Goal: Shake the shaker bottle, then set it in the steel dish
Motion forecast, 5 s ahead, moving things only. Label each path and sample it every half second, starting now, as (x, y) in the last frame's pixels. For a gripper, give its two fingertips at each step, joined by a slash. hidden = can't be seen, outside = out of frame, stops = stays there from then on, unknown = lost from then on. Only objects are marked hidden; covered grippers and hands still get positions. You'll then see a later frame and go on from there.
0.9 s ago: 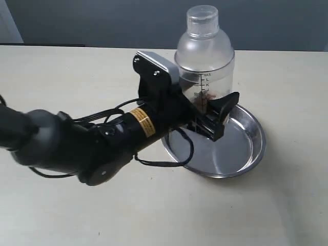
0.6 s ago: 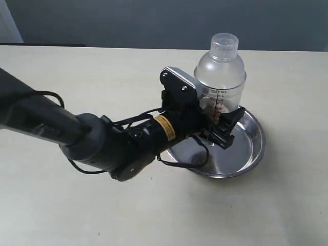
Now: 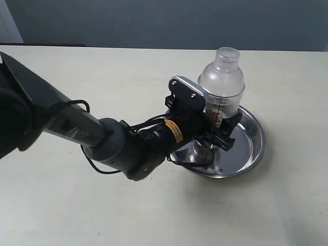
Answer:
clear plastic shaker bottle: (219, 97) (218, 102) (222, 104) (224, 106) (222, 108) (221, 107) (220, 106) stops
black robot gripper: (241, 115)/(211, 101) (238, 120)/(210, 105) (241, 125)/(214, 108) (243, 127)/(215, 110) (243, 132)/(212, 110) (238, 133)/(209, 109) (232, 133)/(205, 108) (227, 133)/(202, 107) (201, 124)/(161, 90) (151, 120)/(102, 75) (105, 142)/(58, 87)

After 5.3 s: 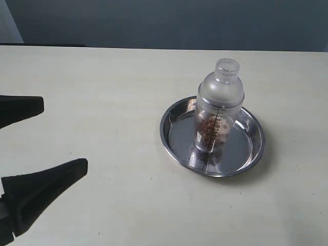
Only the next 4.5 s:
black robot gripper: (87, 165)/(43, 104) (74, 150)/(48, 112) (62, 136)/(52, 120) (50, 130)/(47, 122) outside outside outside outside outside outside

